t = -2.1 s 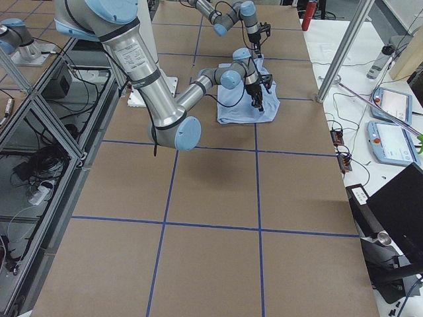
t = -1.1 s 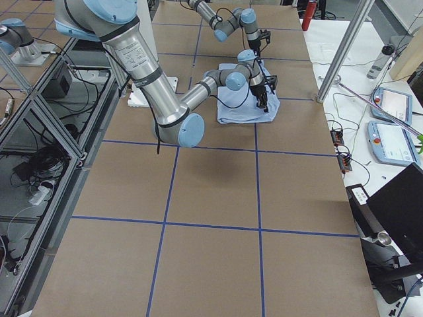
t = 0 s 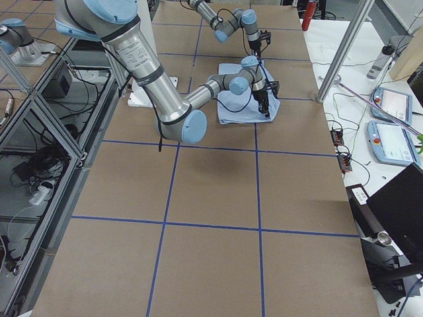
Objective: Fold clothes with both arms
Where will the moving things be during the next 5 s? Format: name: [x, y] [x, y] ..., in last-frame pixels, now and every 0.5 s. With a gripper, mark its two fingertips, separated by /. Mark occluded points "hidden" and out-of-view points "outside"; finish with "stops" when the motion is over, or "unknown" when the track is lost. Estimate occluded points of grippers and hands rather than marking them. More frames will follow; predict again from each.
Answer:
light blue shirt: [247, 94] [247, 94] [247, 94] [247, 94] [247, 94] [247, 94] [247, 94] [247, 91] [248, 88] [258, 81] [264, 77]
robot's left gripper: [260, 64]/[260, 64] [260, 60]/[259, 65] [247, 51]/[244, 57] [229, 55]/[227, 60] [223, 63]/[222, 67] [220, 66]/[220, 69] [218, 69]/[218, 70] [222, 67]/[222, 67] [239, 57]/[239, 57] [265, 54]/[265, 54] [285, 51]/[284, 51]
robot's right gripper: [268, 116]/[268, 117] [269, 110]/[268, 118] [265, 105]/[265, 116] stops

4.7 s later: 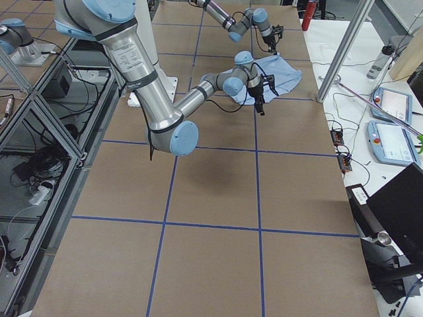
light blue shirt: [261, 79] [265, 76] [269, 74] [270, 74] [270, 74] [270, 74] [270, 74] [270, 74] [269, 74] [262, 79] [252, 85]
robot's left gripper: [274, 55]/[274, 55] [287, 48]/[287, 48] [285, 42]/[283, 46] [275, 41]/[272, 48] [268, 47]/[265, 52] stops
robot's right gripper: [263, 104]/[263, 115] [262, 102]/[262, 114] [258, 98]/[257, 110] [259, 87]/[253, 97] [255, 86]/[250, 93] [253, 89]/[249, 95] [250, 92]/[247, 96] [249, 93]/[247, 97] [248, 94]/[248, 94] [244, 92]/[244, 92] [222, 100]/[222, 100]

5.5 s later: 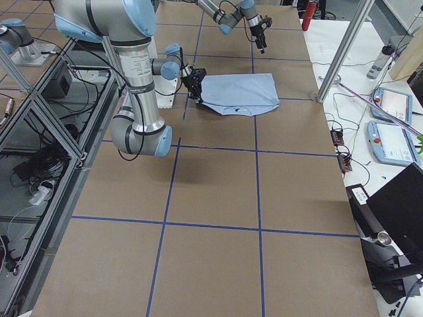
light blue shirt: [237, 94] [236, 94] [234, 95] [233, 95] [233, 95] [233, 95] [233, 95] [233, 95] [233, 95] [230, 96] [228, 98]
robot's right gripper: [202, 103]/[202, 103] [198, 101]/[197, 104] [198, 94]/[197, 103] [193, 97]/[194, 102] [192, 100]/[193, 102] [192, 100]/[193, 103] [192, 101]/[192, 101] [196, 100]/[196, 100] [195, 110]/[195, 110] [185, 113]/[185, 113] [190, 109]/[188, 114]

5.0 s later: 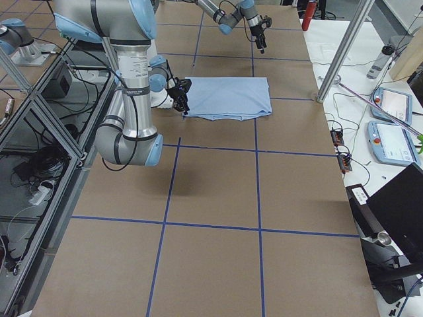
robot's left gripper: [265, 49]/[263, 54] [263, 49]/[261, 53] [238, 48]/[237, 51] [212, 57]/[214, 59] [199, 70]/[202, 71] [192, 76]/[195, 78] [188, 77]/[190, 80] [188, 78]/[189, 81] stops
robot's right gripper: [188, 111]/[187, 114] [204, 93]/[200, 105] [213, 87]/[209, 101] [217, 87]/[212, 101] [218, 88]/[212, 102] [218, 89]/[212, 103] [218, 89]/[213, 103] [218, 89]/[213, 103] [218, 90]/[212, 104] [218, 92]/[212, 105] [214, 98]/[206, 108]

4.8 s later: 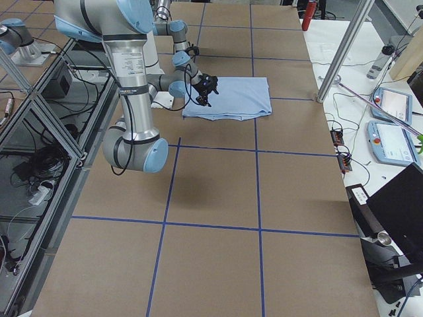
robot's left gripper: [188, 82]/[188, 82] [188, 82]/[188, 82] [188, 81]/[188, 81] [188, 81]/[188, 81] [188, 81]/[189, 81] [188, 81]/[188, 81] [189, 79]/[189, 79] [189, 60]/[189, 60] [196, 52]/[196, 52] [218, 55]/[218, 55] [234, 62]/[234, 62]
robot's right gripper: [217, 94]/[210, 107] [207, 102]/[199, 112] [200, 106]/[192, 115] [198, 109]/[191, 117] [197, 109]/[191, 116] [196, 111]/[194, 114] [196, 109]/[195, 109] [196, 93]/[196, 94] [199, 88]/[198, 89] [219, 93]/[218, 93] [235, 99]/[235, 100]

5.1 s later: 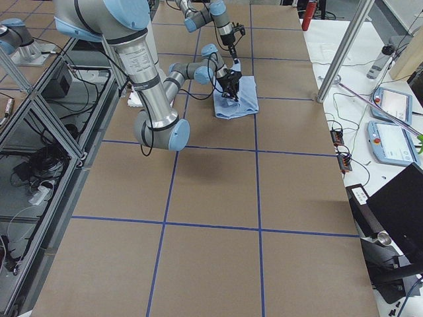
robot's left gripper: [236, 63]/[236, 64] [244, 69]/[244, 69] [245, 72]/[245, 73] [245, 69]/[245, 73] [244, 66]/[245, 72] stops
robot's right gripper: [237, 101]/[237, 101] [245, 105]/[245, 105] [248, 105]/[247, 107] [248, 97]/[244, 106] [233, 94]/[232, 104] [232, 99]/[233, 108] [242, 102]/[242, 111] [247, 102]/[247, 110] [257, 101]/[257, 109] [274, 105]/[275, 113] [268, 94]/[269, 103]

